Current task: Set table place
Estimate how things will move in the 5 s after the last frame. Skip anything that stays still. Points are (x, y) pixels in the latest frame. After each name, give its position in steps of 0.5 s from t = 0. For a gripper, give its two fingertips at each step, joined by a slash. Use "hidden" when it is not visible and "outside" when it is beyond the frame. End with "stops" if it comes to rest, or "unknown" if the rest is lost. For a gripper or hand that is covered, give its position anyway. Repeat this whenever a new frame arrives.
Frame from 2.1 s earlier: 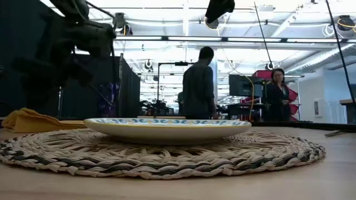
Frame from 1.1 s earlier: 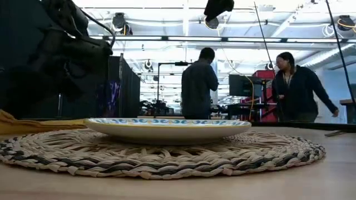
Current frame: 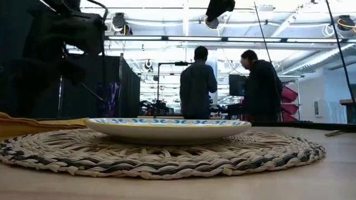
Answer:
yellow cloth napkin: (32, 126) (32, 124) (33, 124) (33, 123) (34, 120) (34, 119) (34, 124) stops
left gripper: (20, 118)/(26, 117) (10, 116)/(16, 117) (10, 115)/(16, 116) (11, 115)/(16, 115) (17, 111)/(21, 111) (25, 108)/(29, 108) (23, 118)/(30, 118) (18, 117)/(24, 116) (6, 112)/(8, 112) (0, 117)/(1, 117) (0, 123)/(1, 123)
right gripper: (206, 21)/(210, 23) (207, 21)/(211, 23) (206, 20)/(210, 22) (205, 20)/(209, 22) (204, 19)/(208, 21) (204, 20)/(208, 23) (206, 26)/(209, 28) stops

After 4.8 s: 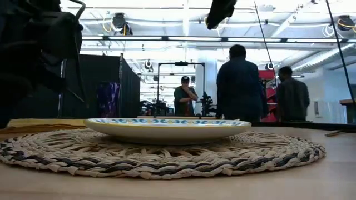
yellow cloth napkin: (37, 126) (36, 126) (36, 126) (36, 126) (35, 126) (32, 126) (31, 126) (31, 126) (31, 126) (28, 127) (27, 127)
left gripper: (0, 127)/(2, 127) (0, 117)/(0, 117) (38, 106)/(44, 106) (69, 116)/(75, 116) (87, 123)/(93, 123) (87, 122)/(93, 122) (58, 110)/(63, 110) (12, 107)/(18, 106) (10, 119)/(17, 119) (2, 120)/(4, 120) (42, 83)/(47, 83)

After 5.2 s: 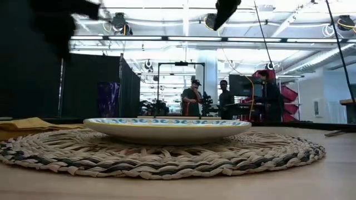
left gripper: (63, 64)/(70, 65) (121, 17)/(126, 14) (123, 61)/(131, 59) (102, 87)/(112, 85) (95, 102)/(105, 100) (97, 110)/(106, 108) (99, 117)/(107, 115) (100, 120)/(108, 119) (101, 114)/(109, 113) (106, 76)/(113, 73) (101, 30)/(107, 25)
right gripper: (213, 28)/(216, 31) (244, 11)/(243, 16) (243, 27)/(243, 36) (227, 36)/(228, 46) (221, 38)/(222, 48) (221, 35)/(221, 46) (220, 32)/(221, 43) (220, 31)/(220, 42) (220, 31)/(220, 42) (220, 34)/(221, 45) (199, 51)/(203, 61)

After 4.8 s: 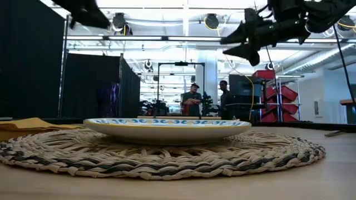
purple faceted cup: (108, 102) (108, 102) (108, 102) (108, 102) (108, 102) (108, 102) (108, 102) (108, 102) (108, 102) (112, 97) (149, 74)
left gripper: (105, 29)/(110, 25) (96, 31)/(101, 26) (91, 28)/(95, 23) (101, 54)/(106, 50) (104, 63)/(110, 62) (102, 72)/(108, 72) (101, 84)/(107, 83) (101, 93)/(107, 91) (101, 102)/(108, 98) (105, 97)/(111, 93) (141, 75)/(146, 71)
right gripper: (220, 42)/(222, 52) (169, 64)/(173, 74) (139, 65)/(145, 73) (158, 45)/(163, 52) (170, 36)/(174, 42) (177, 34)/(181, 41) (181, 33)/(184, 40) (182, 31)/(186, 39) (184, 29)/(187, 37) (201, 11)/(204, 18) outside

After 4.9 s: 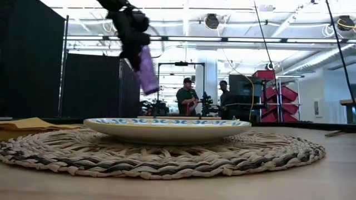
purple faceted cup: (145, 71) (167, 87) (166, 93) (166, 98) stops
left gripper: (136, 71)/(141, 67) (161, 88)/(166, 84) (161, 93)/(166, 89) (162, 98)/(166, 94) (163, 95)/(167, 92) (158, 80)/(163, 79) (134, 60)/(139, 58) (114, 86)/(120, 85) (98, 109)/(105, 109) (98, 119)/(106, 118) (97, 123)/(104, 122)

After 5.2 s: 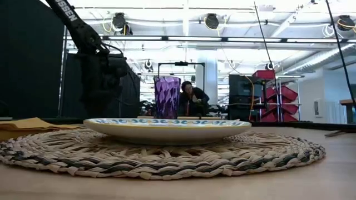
green-handled fork: hidden hidden (89, 104) (57, 67) (44, 52) (28, 72) (17, 98) (13, 119) (17, 124) stops
left gripper: (96, 124)/(102, 123) (96, 124)/(101, 123) (90, 106)/(94, 105) (63, 72)/(68, 71) (51, 58)/(56, 56) (24, 75)/(29, 74) (7, 100)/(13, 99) (2, 121)/(9, 120) (0, 123)/(14, 123) (24, 90)/(41, 89) (81, 31)/(89, 28)

